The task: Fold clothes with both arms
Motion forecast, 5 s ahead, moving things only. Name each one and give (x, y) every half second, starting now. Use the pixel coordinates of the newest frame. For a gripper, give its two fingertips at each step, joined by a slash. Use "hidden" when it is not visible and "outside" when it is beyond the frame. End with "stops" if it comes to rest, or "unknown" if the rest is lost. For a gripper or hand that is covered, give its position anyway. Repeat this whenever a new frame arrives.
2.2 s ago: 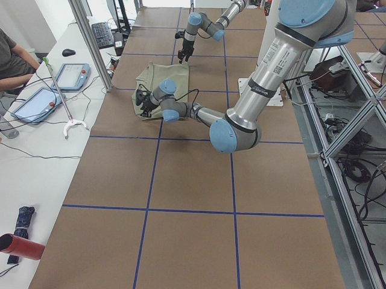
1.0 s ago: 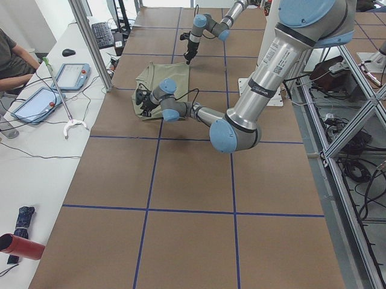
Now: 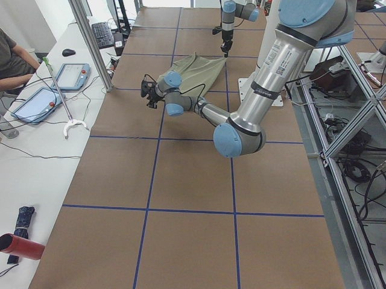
olive green shirt: (191, 77) (195, 77) (199, 77) (203, 77) (203, 77) (203, 77) (202, 77) (199, 79) (188, 85) (180, 90) (179, 90)
robot's left gripper: (149, 105)/(149, 99) (167, 97)/(166, 89) (192, 98)/(190, 90) (202, 104)/(200, 96) (201, 107)/(198, 101) (198, 108)/(196, 102) (194, 105)/(194, 105) (175, 107)/(175, 107) (146, 100)/(146, 100) (133, 97)/(133, 97) (141, 99)/(140, 94)
robot's right gripper: (229, 58)/(229, 58) (247, 60)/(248, 58) (229, 57)/(235, 53) (210, 57)/(218, 54) (207, 57)/(214, 54) (206, 57)/(214, 55) (206, 58)/(214, 55) (205, 57)/(213, 55) (199, 53)/(207, 52) (195, 52)/(204, 52) (198, 62)/(205, 59)

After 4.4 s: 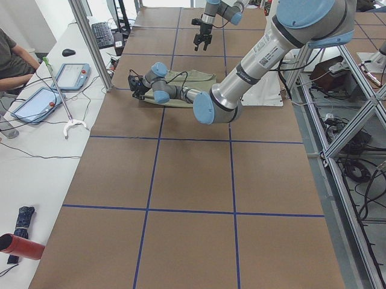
robot's left gripper: (134, 97)/(134, 97) (136, 99)/(136, 94) (149, 99)/(148, 93) (151, 101)/(150, 96) (152, 102)/(151, 96) (152, 100)/(152, 94) (154, 96)/(153, 90) (155, 96)/(154, 90) (157, 97)/(157, 91) stops
robot's right gripper: (196, 52)/(204, 51) (197, 58)/(204, 57) (204, 71)/(207, 64) (209, 79)/(209, 70) (211, 81)/(209, 72) (212, 76)/(209, 67) (214, 67)/(210, 58) (207, 69)/(204, 60) (197, 76)/(194, 68) (194, 80)/(191, 71) (190, 75)/(188, 66)

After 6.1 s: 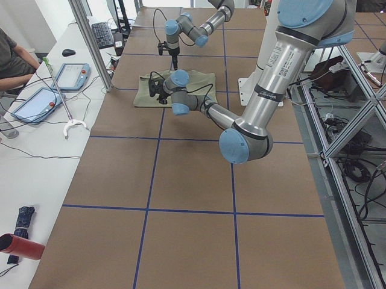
robot's right gripper: (176, 71)/(175, 62) (168, 77)/(168, 68) (163, 74)/(163, 65) (158, 68)/(159, 58) (175, 72)/(179, 65) (196, 79)/(202, 73) (204, 78)/(210, 73) (207, 79)/(213, 74) stops

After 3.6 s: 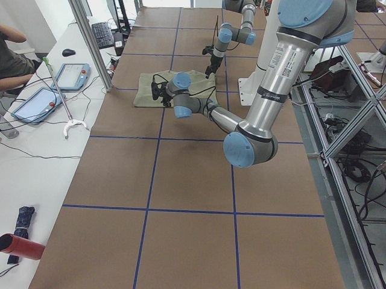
robot's left gripper: (162, 103)/(161, 96) (162, 103)/(161, 96) (162, 102)/(161, 95) (162, 101)/(161, 95) (162, 100)/(161, 94) (162, 101)/(162, 94) (163, 102)/(162, 95) (163, 102)/(162, 96) (163, 102)/(162, 95) (164, 102)/(163, 94) (181, 97)/(178, 89)

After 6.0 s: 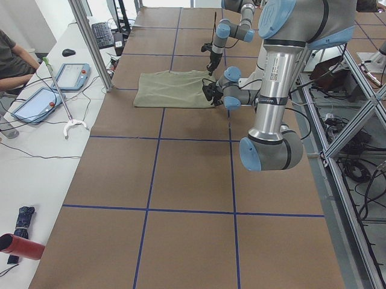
olive green shirt: (176, 90) (176, 90) (176, 90) (177, 90) (184, 89) (191, 88) (196, 87) (191, 88) (187, 89) (183, 90) (181, 90)
robot's left gripper: (211, 104)/(208, 97) (215, 106)/(212, 99) (217, 107)/(214, 101) (216, 105)/(214, 101) (215, 102)/(215, 102) (227, 96)/(227, 96) (237, 88)/(237, 88) (224, 78)/(224, 77) (198, 80)/(198, 80) (182, 86)/(182, 86) (172, 93)/(172, 92)
robot's right gripper: (210, 76)/(211, 75) (210, 76)/(211, 76) (210, 76)/(211, 76) (210, 76)/(211, 76) (211, 75)/(211, 75) (221, 72)/(222, 72) (228, 66)/(229, 66) (217, 62)/(218, 62) (195, 61)/(196, 61) (179, 67)/(180, 67) (172, 71)/(173, 71)

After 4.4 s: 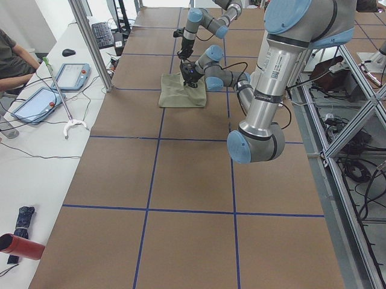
robot's left gripper: (185, 84)/(185, 84) (175, 91)/(175, 91) (157, 98)/(157, 97) (148, 103)/(148, 97) (146, 110)/(147, 104) (141, 131)/(144, 124) (136, 149)/(141, 142) (140, 160)/(144, 151) (151, 176)/(156, 161) (153, 183)/(160, 164) (155, 187)/(160, 167)
robot's right gripper: (183, 64)/(184, 64) (173, 70)/(174, 70) (163, 72)/(166, 70) (152, 62)/(158, 57) (156, 46)/(160, 41) (162, 21)/(164, 17) (170, 5)/(170, 1) (173, 5)/(173, 0) (181, 7)/(181, 2) (185, 8)/(186, 3) (189, 10)/(189, 5)

